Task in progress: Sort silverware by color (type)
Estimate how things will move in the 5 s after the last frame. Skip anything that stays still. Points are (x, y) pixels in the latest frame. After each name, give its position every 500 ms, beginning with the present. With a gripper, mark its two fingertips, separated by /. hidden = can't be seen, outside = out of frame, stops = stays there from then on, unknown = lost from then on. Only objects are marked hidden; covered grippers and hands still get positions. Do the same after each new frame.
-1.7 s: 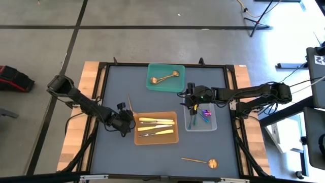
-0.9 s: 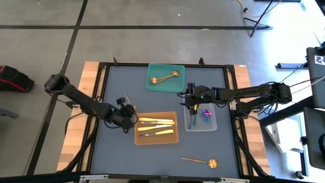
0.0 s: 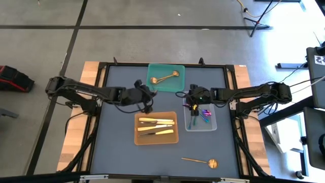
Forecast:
large gold spoon: (204, 162) (204, 162) (204, 162) (204, 162) (204, 162) (204, 162) (204, 162) (203, 160) (201, 155) (200, 149) (196, 136)
robot's left gripper: (156, 94)/(156, 94) (160, 82)/(160, 82) (162, 80)/(164, 83) (168, 107)/(168, 111) (166, 135)/(165, 139) (162, 154)/(161, 159) (158, 160)/(156, 165) (158, 159)/(156, 164) (158, 159)/(157, 164) (158, 156)/(158, 161) (162, 146)/(162, 151)
robot's right gripper: (183, 105)/(183, 97) (184, 105)/(185, 97) (184, 102)/(184, 95) (183, 118)/(182, 110) (193, 148)/(190, 140) (203, 171)/(199, 161) (203, 170)/(203, 160) (200, 163)/(200, 158) (199, 160)/(199, 158) (198, 158)/(198, 157) (193, 133)/(192, 133)

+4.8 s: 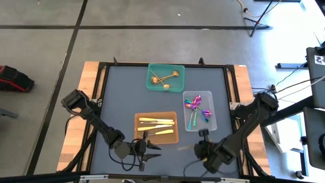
large gold spoon: (199, 146) (191, 121) (184, 96) (177, 71) (174, 77) (172, 79) stops
robot's left gripper: (161, 150)/(161, 155) (161, 131)/(162, 136) (159, 107)/(160, 111) (157, 100)/(159, 104) (158, 100)/(159, 103) (158, 100)/(159, 103) (145, 95)/(146, 99) (144, 94)/(145, 98) (142, 95)/(143, 99) (138, 95)/(138, 99) (134, 96)/(135, 99)
robot's right gripper: (196, 146)/(196, 146) (185, 114)/(185, 114) (173, 85)/(173, 85) (171, 72)/(171, 71) (171, 76)/(171, 75) (173, 78)/(173, 72) (180, 78)/(180, 72) (187, 80)/(188, 74) (194, 82)/(195, 77) (194, 84)/(196, 79) (197, 89)/(198, 83)

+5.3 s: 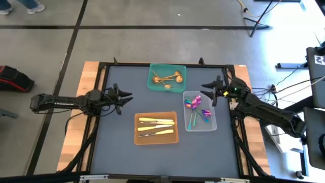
robot's right gripper: (200, 91)/(201, 86) (204, 91)/(205, 87) (202, 96)/(202, 95) stops

